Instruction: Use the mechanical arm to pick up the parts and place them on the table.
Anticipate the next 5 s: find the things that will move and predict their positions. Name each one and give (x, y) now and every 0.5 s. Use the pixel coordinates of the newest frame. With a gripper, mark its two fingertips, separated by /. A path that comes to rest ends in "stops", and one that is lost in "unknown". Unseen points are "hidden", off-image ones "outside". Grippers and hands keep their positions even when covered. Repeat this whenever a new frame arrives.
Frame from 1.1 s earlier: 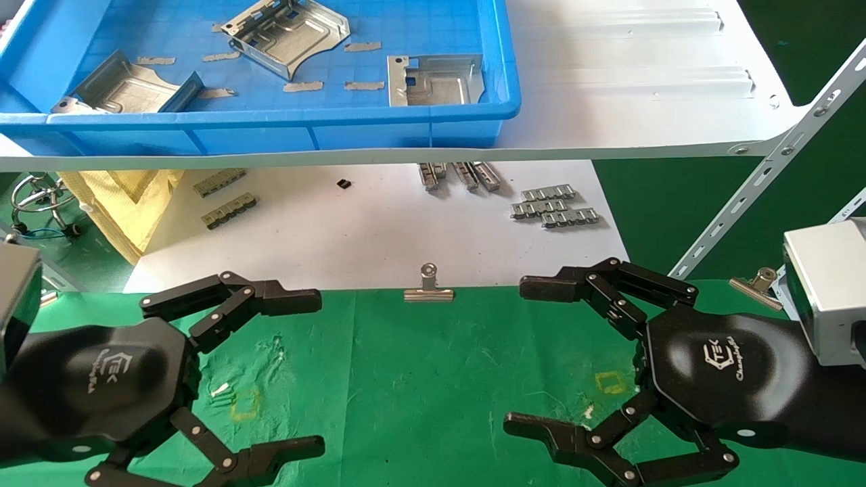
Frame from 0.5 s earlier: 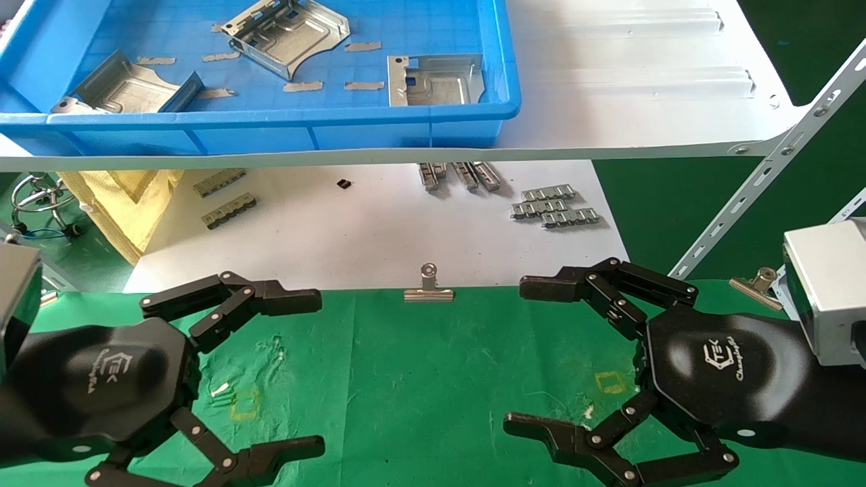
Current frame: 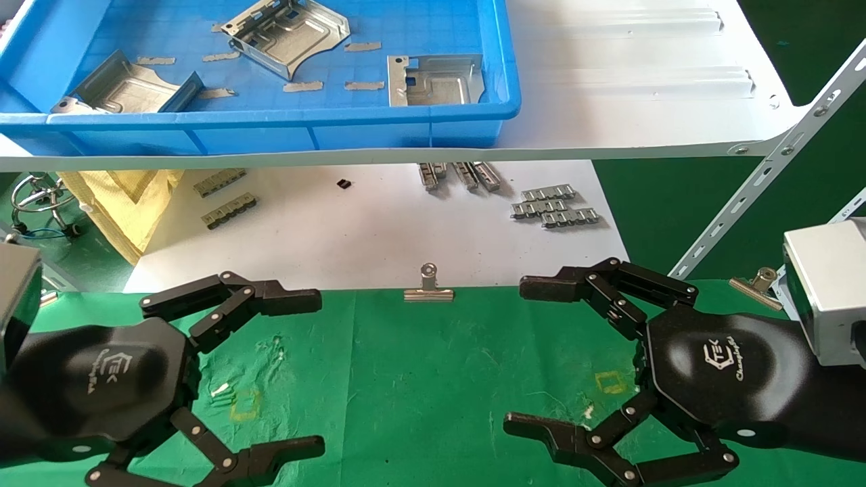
stamped metal bracket: (287, 34) (287, 34) (287, 34) (287, 34) (287, 34) (287, 34) (287, 34) (287, 34) (288, 34) (294, 23) (350, 30)
left gripper: (321, 300)/(323, 445) (321, 300)/(323, 445) (321, 300)/(323, 445) (321, 300)/(323, 445) (320, 146)/(339, 262) (312, 32)/(326, 98) (299, 14)/(288, 27) (298, 18)/(287, 28) (288, 7)/(279, 19) (284, 0)/(277, 8) (338, 0)/(341, 7)
right gripper: (520, 287)/(505, 423) (514, 292)/(499, 414) (508, 297)/(493, 404) (496, 313)/(486, 380) (490, 331)/(486, 355) (490, 337)/(487, 348) (490, 337)/(487, 348) (490, 337)/(487, 348) (490, 337)/(487, 348) (490, 335)/(487, 349) (492, 319)/(484, 371)

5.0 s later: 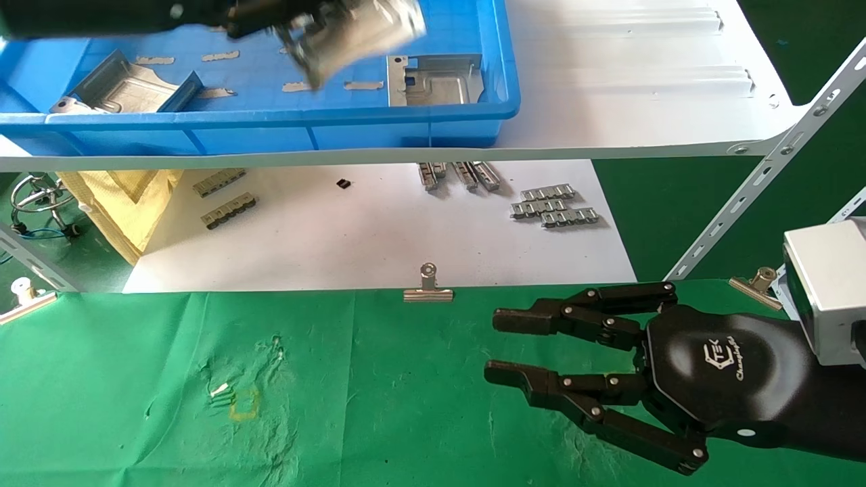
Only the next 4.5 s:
stamped metal bracket: (350, 30) (305, 185) (239, 412) (243, 423) (251, 412) (260, 402) stops
left gripper: (338, 0)/(341, 7) (328, 123)/(330, 143) (266, 359)/(260, 379) (265, 367)/(263, 390) (265, 333)/(271, 377) (264, 299)/(280, 364) (272, 292)/(290, 368) (284, 281)/(301, 366) (298, 276)/(313, 376) (310, 281)/(318, 400)
right gripper: (492, 319)/(484, 371) (508, 297)/(493, 403) (517, 288)/(503, 420) stops

